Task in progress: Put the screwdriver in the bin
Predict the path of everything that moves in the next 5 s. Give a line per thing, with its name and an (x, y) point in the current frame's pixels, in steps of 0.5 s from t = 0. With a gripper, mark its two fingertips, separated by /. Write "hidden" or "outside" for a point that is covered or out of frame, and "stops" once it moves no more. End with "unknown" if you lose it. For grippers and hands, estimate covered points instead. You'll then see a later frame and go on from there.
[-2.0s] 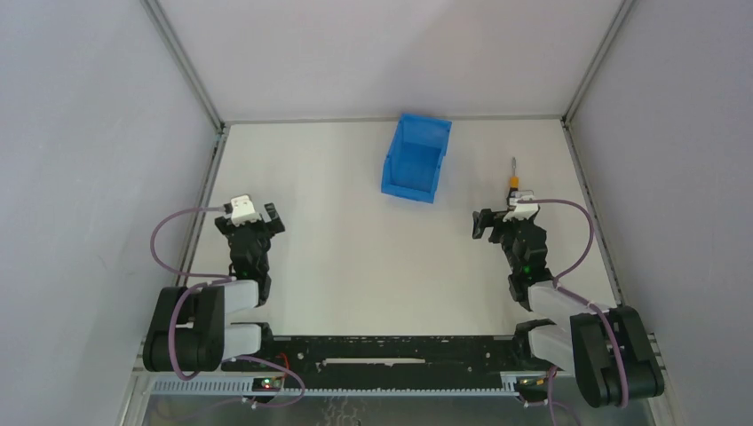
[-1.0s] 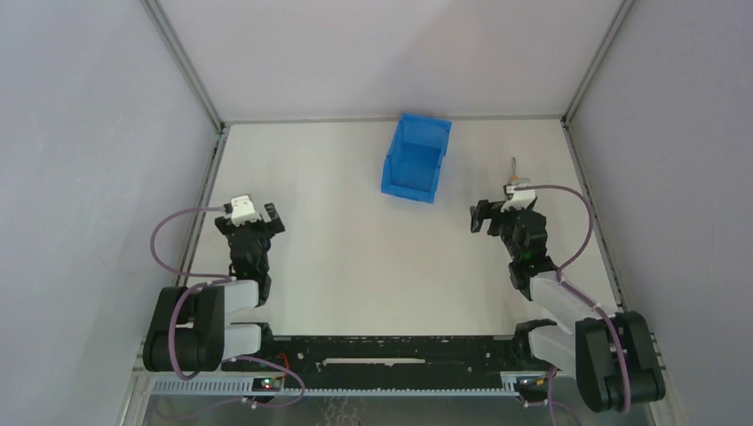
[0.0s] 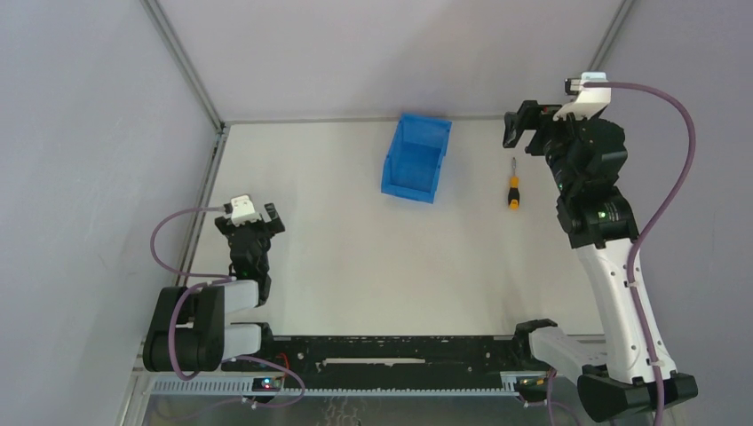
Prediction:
orange and black screwdriver: (513, 185) (513, 185) (513, 185) (513, 185) (513, 185) (512, 184) (516, 170) (524, 135) (520, 108) (478, 103) (435, 101)
right gripper: (508, 145)/(532, 153) (502, 141)/(526, 148) (497, 142)/(517, 149) (496, 162)/(515, 168) (499, 178)/(522, 185) (506, 183)/(518, 186) (513, 171)/(522, 173) (519, 137)/(529, 139) (514, 116)/(525, 119) (472, 110)/(482, 112) (430, 108)/(441, 111)

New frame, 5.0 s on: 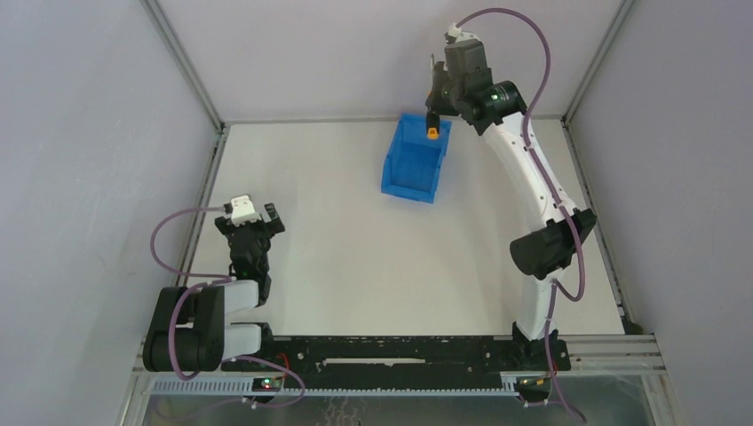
orange and black screwdriver: (433, 101) (421, 112) (419, 143) (417, 160) (415, 166) stops
right gripper: (427, 108)/(439, 111) (417, 116)/(427, 119) (414, 147)/(425, 148) (413, 162)/(422, 163) (409, 168)/(420, 169) (403, 163)/(423, 165) (396, 150)/(418, 152) (393, 129)/(412, 132) (397, 112)/(417, 115) (433, 106)/(455, 108) (481, 113)/(503, 116)

